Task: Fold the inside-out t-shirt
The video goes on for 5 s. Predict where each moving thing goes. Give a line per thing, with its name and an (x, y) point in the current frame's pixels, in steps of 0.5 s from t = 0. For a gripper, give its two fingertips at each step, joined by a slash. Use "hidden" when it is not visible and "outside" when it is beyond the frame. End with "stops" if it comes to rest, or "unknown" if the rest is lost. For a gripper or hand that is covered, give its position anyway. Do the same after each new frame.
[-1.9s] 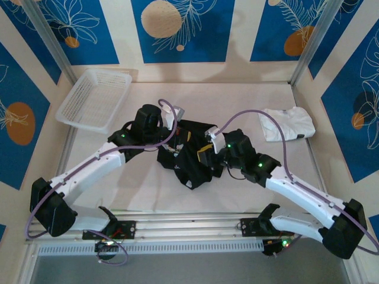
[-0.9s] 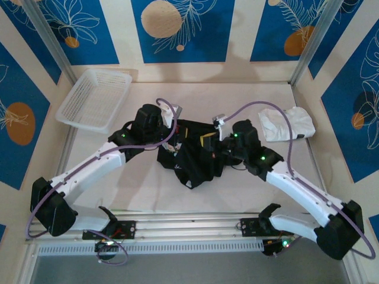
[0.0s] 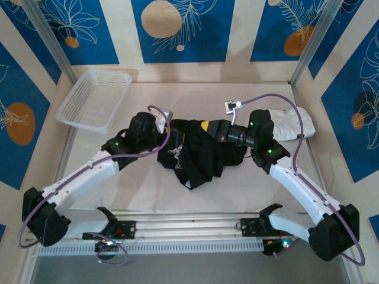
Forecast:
robot's left gripper: (170, 130)/(182, 135) (195, 134)/(199, 137) (197, 135)/(197, 135) (193, 132)/(193, 132) (193, 132)/(193, 132) (193, 132)/(193, 132) (178, 123)/(178, 123) (170, 131)/(182, 136) (180, 132)/(196, 145) (178, 126)/(186, 130) (182, 130)/(182, 130)
robot's right gripper: (203, 124)/(203, 124) (204, 123)/(204, 123) (210, 114)/(211, 114) (215, 126)/(221, 125) (207, 143)/(212, 141) (205, 138)/(207, 137) (210, 132)/(210, 131) (205, 132)/(205, 132) (204, 132)/(204, 132) (205, 132)/(205, 132) (206, 129)/(206, 129)

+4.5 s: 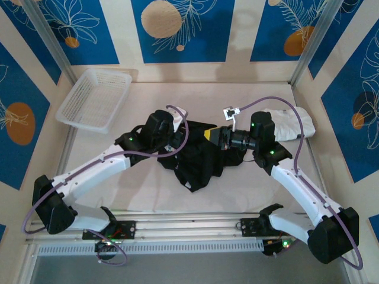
robot's left gripper: (178, 126)/(186, 130) (182, 130)/(182, 130) (176, 126)/(176, 126) (181, 131)/(181, 131) (182, 130)/(182, 130) (180, 130)/(180, 130) (180, 130)/(180, 130) stops
robot's right gripper: (205, 132)/(205, 132) (205, 129)/(206, 129) (206, 130)/(207, 130) (206, 136)/(211, 135) (191, 153)/(195, 149) (184, 162)/(190, 155) (187, 151)/(193, 147) (187, 145)/(195, 141) (190, 138)/(194, 136) (191, 140)/(193, 138) (188, 143)/(193, 140)

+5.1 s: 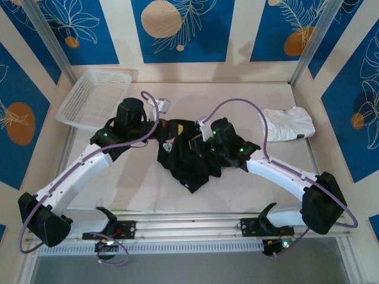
robot's left gripper: (182, 128)/(182, 128) (178, 125)/(178, 125) (177, 124)/(178, 124) (179, 128)/(179, 128) (187, 130)/(187, 130) (187, 129)/(187, 129) (186, 129)/(186, 129) (178, 118)/(178, 118) (165, 132)/(174, 134) (181, 142)/(186, 143) (182, 136)/(187, 138)
robot's right gripper: (190, 141)/(192, 140) (195, 137)/(195, 136) (195, 134)/(195, 134) (197, 136)/(198, 135) (196, 142)/(201, 138) (191, 138)/(198, 132) (194, 131)/(195, 130) (197, 128)/(198, 128) (196, 124)/(196, 124) stops

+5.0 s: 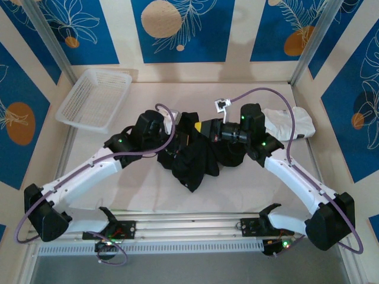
robot's left gripper: (182, 136)/(187, 138) (181, 132)/(181, 132) (168, 125)/(168, 125) (167, 128)/(167, 128) (173, 129)/(173, 129) (176, 130)/(176, 130) (177, 131)/(177, 131) (171, 130)/(171, 130) (161, 142)/(166, 143) (152, 149)/(163, 149) (159, 148)/(163, 148)
robot's right gripper: (196, 125)/(196, 125) (200, 124)/(200, 124) (205, 124)/(205, 124) (205, 124)/(205, 124) (197, 141)/(200, 139) (197, 138)/(205, 131) (190, 148)/(196, 142) (191, 138)/(191, 138) (178, 135)/(178, 135) stops

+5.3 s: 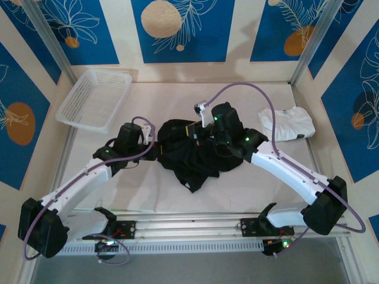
black floral t-shirt: (198, 150) (199, 150) (200, 150) (203, 153) (206, 154) (206, 155) (207, 155) (207, 149) (195, 146) (194, 150) (193, 151)
robot's left gripper: (160, 149)/(160, 149) (162, 141)/(162, 141) (186, 162)/(186, 162) (227, 173)/(227, 173) (197, 161)/(206, 166) (150, 154)/(163, 150) (165, 157)/(169, 156) (170, 110)/(170, 110) (187, 154)/(187, 154) (173, 152)/(182, 155) (170, 158)/(174, 159)
robot's right gripper: (187, 127)/(188, 127) (200, 119)/(200, 118) (217, 125)/(217, 125) (251, 145)/(252, 145) (250, 146)/(261, 148) (191, 137)/(204, 133) (186, 140)/(189, 139) (208, 102)/(209, 102) (223, 151)/(231, 150) (201, 150)/(214, 147) (201, 146)/(201, 146)

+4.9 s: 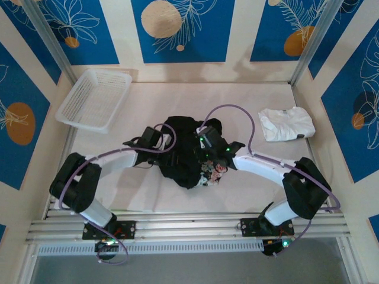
robot's left gripper: (167, 160)/(176, 160) (176, 137)/(176, 137) (183, 132)/(183, 132) (184, 131)/(184, 131) (175, 126)/(175, 126) (163, 133)/(175, 134) (182, 155)/(194, 158) (187, 134)/(187, 134) (182, 134)/(182, 134) stops
robot's right gripper: (198, 151)/(200, 150) (227, 138)/(227, 138) (216, 153)/(227, 149) (188, 169)/(199, 159) (201, 145)/(202, 145) (207, 142)/(208, 142) (208, 141)/(209, 141) (220, 133)/(220, 133) (213, 135)/(216, 133) (206, 146)/(212, 140) (196, 144)/(197, 144)

